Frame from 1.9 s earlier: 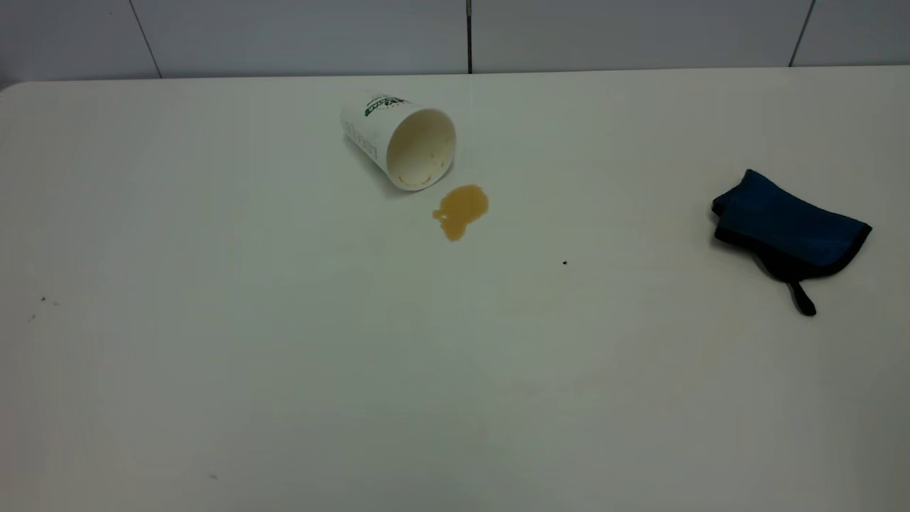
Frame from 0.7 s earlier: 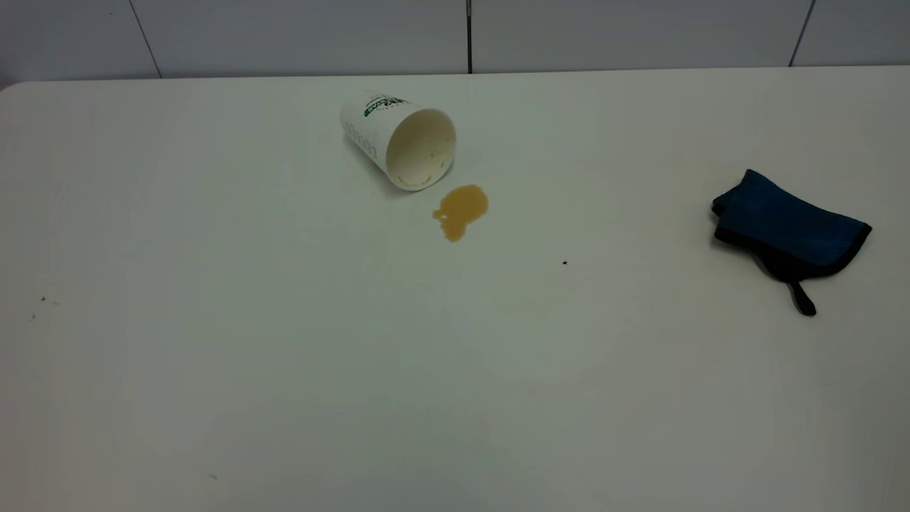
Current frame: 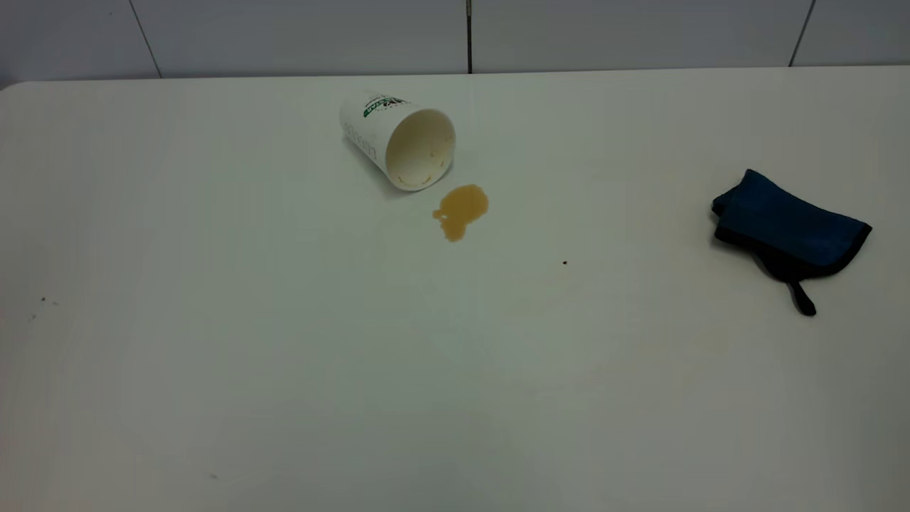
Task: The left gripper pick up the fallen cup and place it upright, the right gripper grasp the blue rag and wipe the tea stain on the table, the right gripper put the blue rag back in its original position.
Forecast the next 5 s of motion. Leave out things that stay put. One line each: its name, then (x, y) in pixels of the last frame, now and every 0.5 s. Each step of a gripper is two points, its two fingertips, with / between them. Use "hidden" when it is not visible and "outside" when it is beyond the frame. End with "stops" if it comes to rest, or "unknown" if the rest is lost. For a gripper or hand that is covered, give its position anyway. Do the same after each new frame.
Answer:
white paper cup: (400, 141) (400, 141) (400, 141) (400, 141) (400, 141) (400, 141) (400, 139) (382, 127) (297, 97) (295, 139) (299, 163)
robot's left gripper: outside outside (251, 109)/(299, 141) (365, 83)/(409, 121) (376, 87)/(416, 128) (382, 98)/(420, 137) (379, 94)/(411, 126) (357, 103)/(358, 105) (265, 74)/(266, 75) (254, 134)/(255, 134) (261, 162)/(263, 162)

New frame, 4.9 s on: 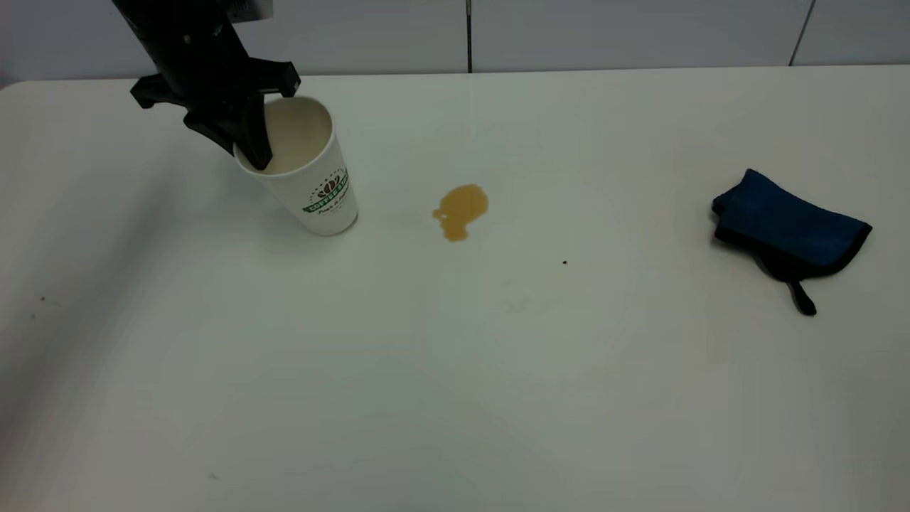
robot's left gripper: (261, 163)/(262, 163) (255, 164)/(272, 163) (254, 157)/(286, 156) (253, 134)/(293, 133) outside outside outside outside outside outside outside

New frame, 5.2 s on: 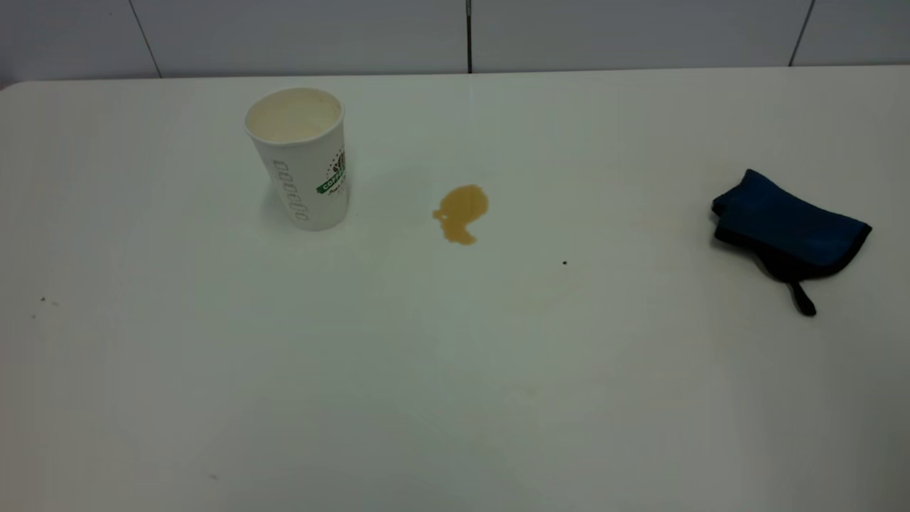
blue rag with black trim: (791, 230) (791, 230) (790, 231) (789, 233) (768, 233) (638, 231) (518, 215) (475, 246) (466, 262) (445, 252) (436, 243)
robot's right gripper: outside (867, 167)/outside (742, 190)/(795, 178) (741, 216)/(787, 203) (752, 218)/(756, 216) (610, 205)/(612, 204) (487, 181)/(490, 179) (428, 249)/(431, 247) (494, 184)/(497, 182) (442, 185)/(444, 183) (402, 212)/(404, 210)

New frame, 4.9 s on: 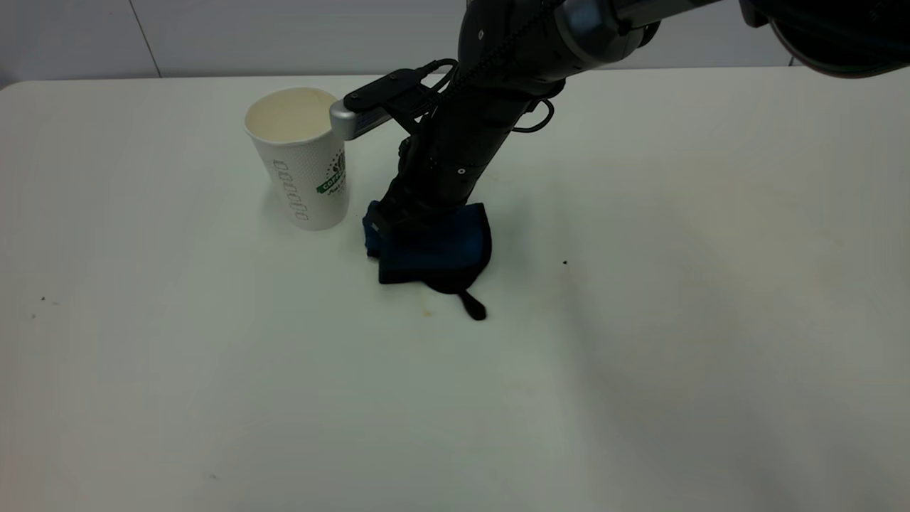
blue rag with black trim: (429, 245) (456, 237) (483, 229) (502, 249) (513, 303) (720, 232) (780, 217) stops
robot's right gripper: (403, 227)/(406, 225) (452, 181)/(455, 179) (522, 166)/(524, 164) (407, 272)/(410, 270) (464, 307)/(467, 305) (705, 206)/(708, 204) (757, 191)/(779, 186) (720, 23)/(782, 12) outside outside outside

